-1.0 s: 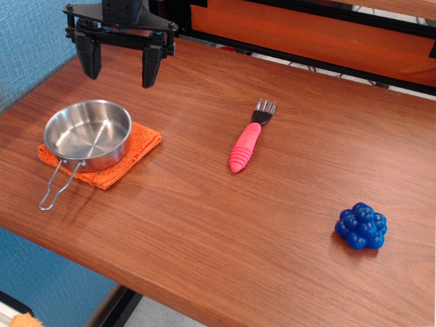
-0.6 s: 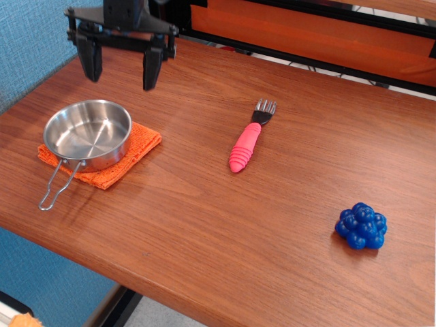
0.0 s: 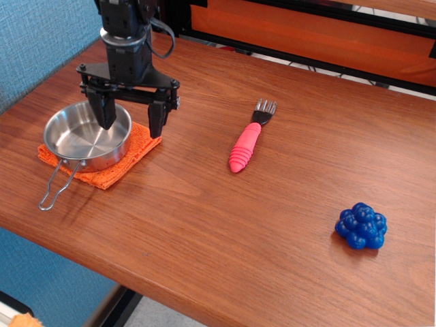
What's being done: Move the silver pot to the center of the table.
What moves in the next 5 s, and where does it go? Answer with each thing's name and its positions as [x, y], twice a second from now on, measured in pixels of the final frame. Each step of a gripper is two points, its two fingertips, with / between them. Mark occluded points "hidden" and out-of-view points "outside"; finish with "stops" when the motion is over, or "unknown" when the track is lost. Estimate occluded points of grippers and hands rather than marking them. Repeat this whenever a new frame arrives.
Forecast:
silver pot: [87, 138] [87, 138] [83, 138] [75, 130] [61, 93] [119, 119] [205, 175] [236, 194] [240, 191] [245, 195] [248, 198]
black robot gripper: [106, 129]/[155, 138] [94, 142]/[138, 151] [99, 147]/[129, 156] [103, 138]/[117, 145] [94, 108]/[106, 113] [154, 140]/[164, 146] [234, 204]/[247, 212] [258, 220]/[269, 229] [260, 217]/[271, 226] [248, 209]/[278, 230] [214, 190]/[256, 216]

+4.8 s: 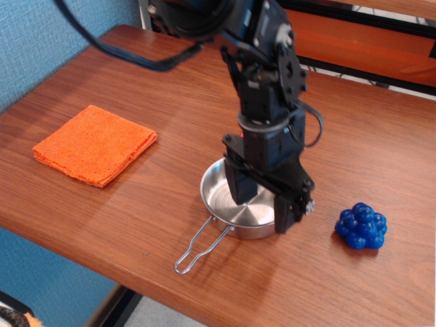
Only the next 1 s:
black robot gripper: [241, 204]/[281, 232] [173, 170]/[217, 192] [105, 136]/[153, 152]

